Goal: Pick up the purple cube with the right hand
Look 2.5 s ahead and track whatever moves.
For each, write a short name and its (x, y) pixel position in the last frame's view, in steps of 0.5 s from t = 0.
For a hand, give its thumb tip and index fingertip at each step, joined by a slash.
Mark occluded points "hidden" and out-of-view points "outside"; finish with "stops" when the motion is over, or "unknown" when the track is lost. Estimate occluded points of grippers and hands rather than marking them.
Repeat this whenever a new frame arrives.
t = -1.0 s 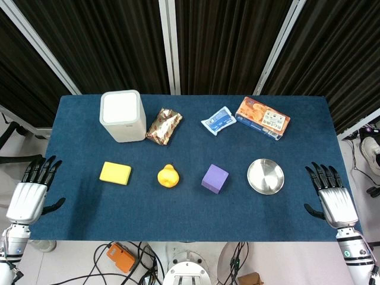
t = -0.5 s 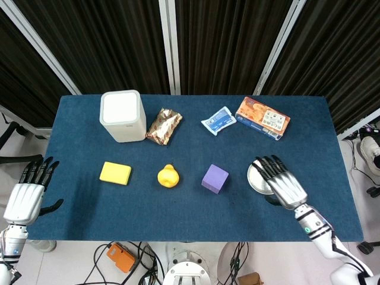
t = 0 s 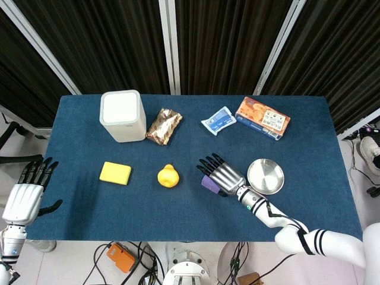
purple cube: (215, 179) (213, 171) (242, 149) (256, 145) stops
right robot hand: (218, 192)/(198, 166) (218, 182)/(205, 160) (243, 161)/(235, 138) (255, 157)/(248, 132) (266, 165)/(259, 134) (302, 186)/(301, 149)

